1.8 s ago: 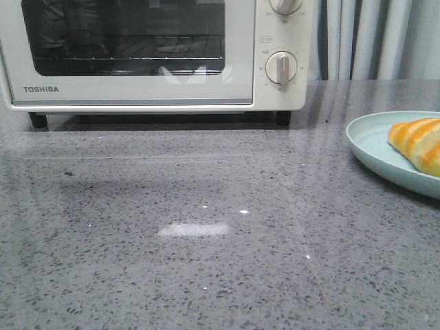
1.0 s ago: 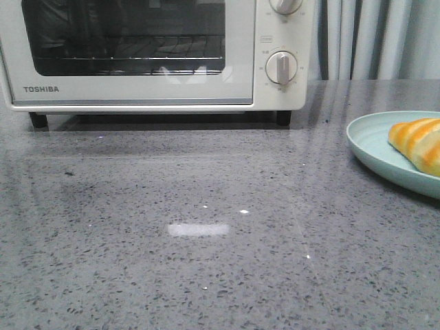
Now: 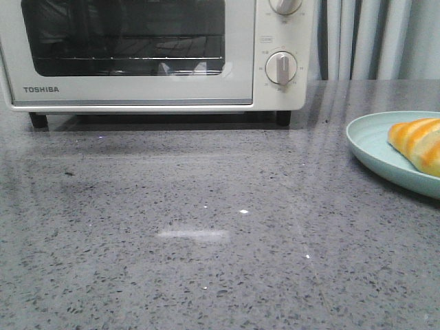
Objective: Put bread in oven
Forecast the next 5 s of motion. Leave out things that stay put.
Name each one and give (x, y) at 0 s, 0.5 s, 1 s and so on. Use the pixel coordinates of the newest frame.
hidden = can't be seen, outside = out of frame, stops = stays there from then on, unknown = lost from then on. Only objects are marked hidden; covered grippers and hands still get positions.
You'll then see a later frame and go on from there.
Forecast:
oven door with glass window: (129, 52) (129, 85) (129, 135) stops
golden croissant bread: (422, 144) (422, 144) (422, 144) (422, 144) (422, 144) (422, 144) (423, 144) (425, 141) (427, 133) (429, 122) (431, 111)

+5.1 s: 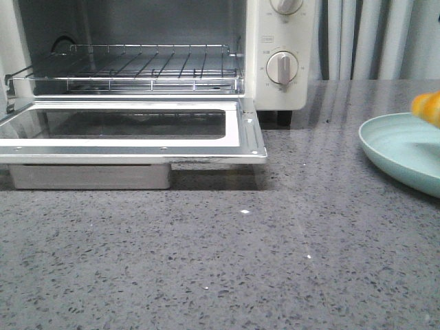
golden croissant bread: (432, 109) (408, 66) (384, 23) (320, 5) (227, 11) (183, 17) (164, 24) (156, 34) (150, 34) (154, 37) (157, 42)

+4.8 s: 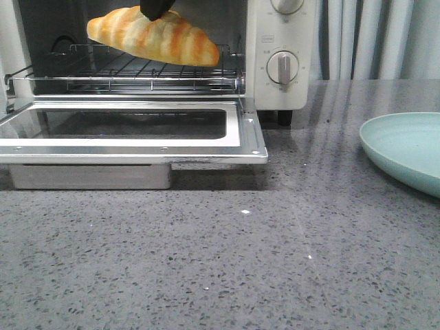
golden croissant bread: (154, 37) (161, 49) stops

